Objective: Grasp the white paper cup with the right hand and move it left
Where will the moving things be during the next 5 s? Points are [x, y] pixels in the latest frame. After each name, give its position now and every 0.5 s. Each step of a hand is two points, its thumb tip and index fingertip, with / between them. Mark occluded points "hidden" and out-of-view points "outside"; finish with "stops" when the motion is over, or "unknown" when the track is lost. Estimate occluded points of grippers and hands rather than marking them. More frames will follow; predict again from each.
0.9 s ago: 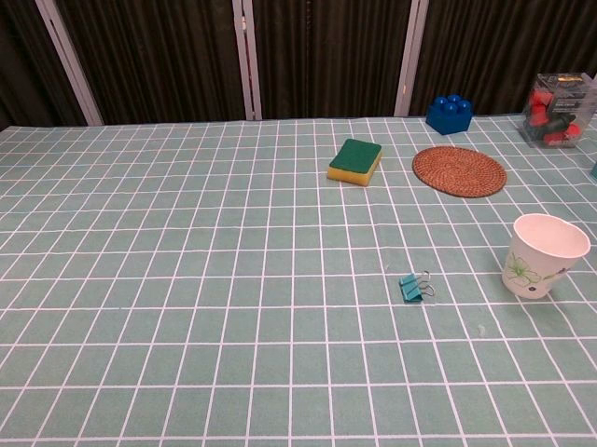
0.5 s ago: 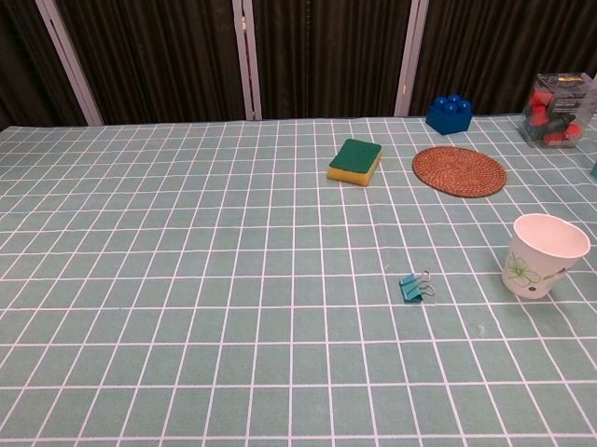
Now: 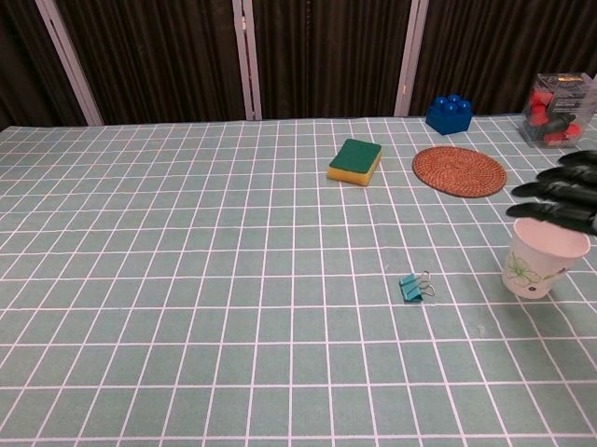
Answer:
white paper cup with flower print: [543, 256] [543, 256] [547, 255] [540, 245] [531, 234] [535, 259] [537, 265] [537, 265] [535, 263] [533, 255] [517, 237]
right robot hand: [595, 275]/[506, 212] [557, 299]/[439, 249] [571, 277]/[468, 242] [555, 267]/[478, 235] [531, 261]/[480, 220] [531, 289]/[481, 236] [548, 300]/[469, 226] [546, 298]/[443, 236] [553, 291]/[446, 246] [553, 279]/[472, 245] [526, 264]/[466, 226]

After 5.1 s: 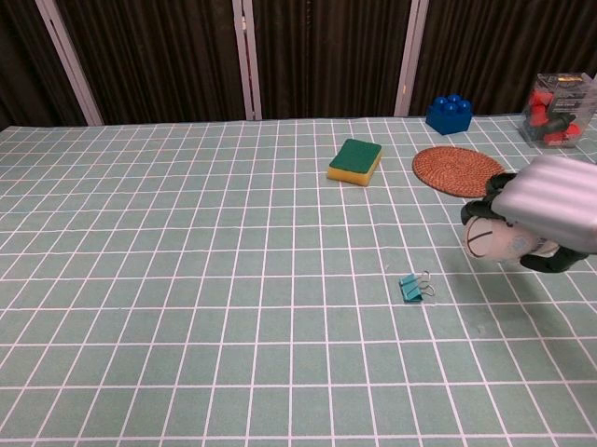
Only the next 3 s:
white paper cup with flower print: [513, 233] [458, 219] [407, 230] [401, 239] [411, 253] [430, 266] [428, 267]
right robot hand: [521, 261]/[464, 222] [453, 242]/[424, 184] [402, 254]/[374, 196] [395, 263]/[368, 207] [407, 277]/[376, 223] [425, 288]/[383, 212] [456, 273]/[407, 175]

